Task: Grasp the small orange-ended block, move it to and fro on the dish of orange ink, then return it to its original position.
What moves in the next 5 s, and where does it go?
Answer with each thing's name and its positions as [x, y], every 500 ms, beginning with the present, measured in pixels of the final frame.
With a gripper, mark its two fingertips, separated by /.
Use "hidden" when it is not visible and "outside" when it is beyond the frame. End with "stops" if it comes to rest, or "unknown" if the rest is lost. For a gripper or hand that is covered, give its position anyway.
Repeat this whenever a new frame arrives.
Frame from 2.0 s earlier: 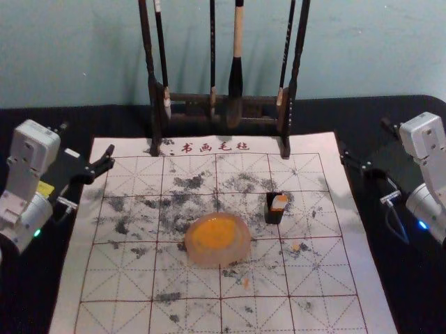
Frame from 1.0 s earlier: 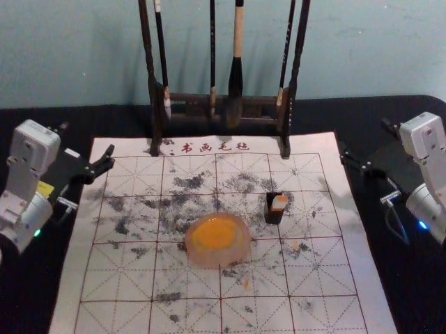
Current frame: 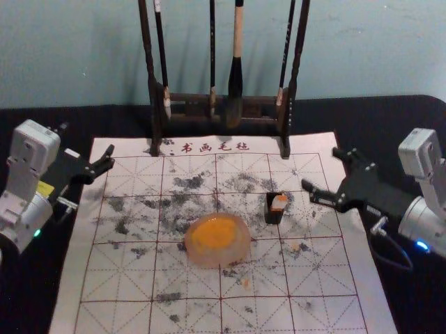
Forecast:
small orange-ended block: [277, 205] [277, 205] [277, 205] [277, 205] [277, 205] [277, 205] [278, 204] [278, 204] [275, 200] [266, 191] [257, 182]
robot's right gripper: [305, 179]/[335, 148] [284, 218]/[300, 177] [276, 225]/[286, 182] [273, 214]/[281, 172] [269, 215]/[275, 173] [269, 215]/[275, 173] [269, 207]/[273, 180] [273, 197]/[274, 190] [272, 190]/[273, 184] [274, 172]/[275, 165] [254, 174]/[254, 167]

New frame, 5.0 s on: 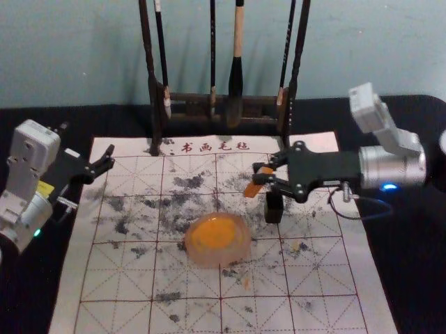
small orange-ended block: [257, 182] [234, 197] [222, 209] [223, 214] [224, 218] [222, 218] [225, 218] [229, 219] [224, 223] [218, 227] [211, 227]
robot's right gripper: [254, 174]/[254, 167] [226, 192]/[225, 185] [216, 202]/[214, 196] [215, 207]/[214, 200] [216, 211]/[215, 204] [213, 211]/[212, 204] [214, 209]/[212, 203] [221, 211]/[219, 205] [224, 222]/[222, 215] [214, 227]/[211, 221] [201, 219]/[199, 213]

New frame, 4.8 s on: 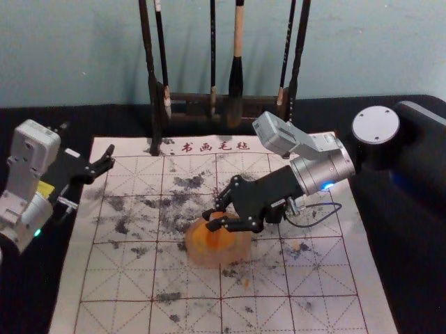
small orange-ended block: [215, 230] [206, 222] [207, 217] [215, 216] [222, 218] [228, 222] [226, 228] [219, 232] [211, 230] [208, 225] [212, 221]
robot's right gripper: [207, 224]/[204, 217] [197, 215]/[195, 208] [198, 210]/[197, 203] [207, 208]/[206, 201] [216, 209]/[214, 202] [220, 214]/[218, 208] [219, 222]/[217, 215] [211, 227]/[209, 221] [202, 225]/[200, 219] [198, 218]/[196, 211] [204, 212]/[202, 206]

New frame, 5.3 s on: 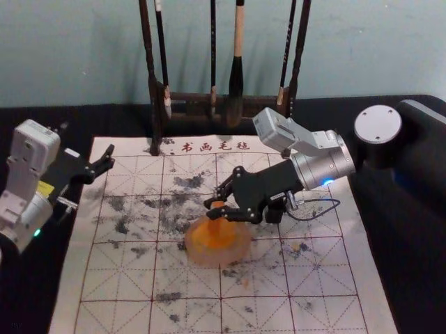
small orange-ended block: [215, 219] [222, 220] [227, 225] [224, 231] [216, 232] [211, 228] [210, 222] [214, 220] [218, 218] [217, 209] [227, 197]
robot's right gripper: [207, 212]/[205, 205] [216, 211]/[214, 205] [218, 217]/[217, 210] [217, 226]/[216, 219] [207, 228]/[205, 222] [200, 222]/[198, 216] [201, 214]/[200, 207] [208, 211]/[206, 205] [210, 211]/[208, 204] [208, 204]/[206, 197] [216, 191]/[215, 184]

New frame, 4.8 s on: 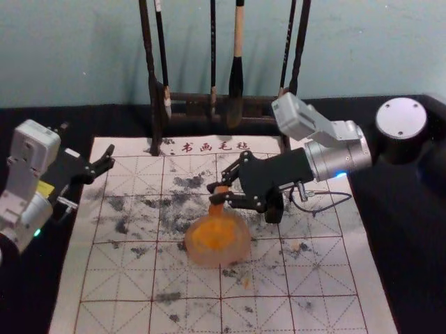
small orange-ended block: [218, 201] [240, 192] [273, 191] [278, 190] [283, 189] [282, 190] [281, 191] [279, 193] [278, 199] [277, 200] [277, 203]
robot's right gripper: [210, 197]/[208, 190] [232, 187]/[231, 180] [266, 185]/[265, 177] [275, 186]/[275, 179] [276, 182]/[276, 175] [272, 182]/[272, 175] [272, 182]/[272, 175] [272, 186]/[272, 179] [270, 193]/[271, 186] [269, 193]/[269, 187] [267, 198]/[269, 183]

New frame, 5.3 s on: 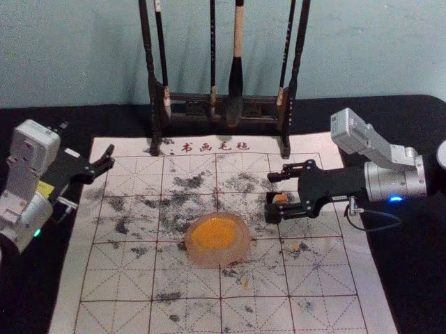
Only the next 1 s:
robot's right gripper: [266, 204]/[268, 177] [263, 186]/[272, 145] [292, 139]/[326, 113]

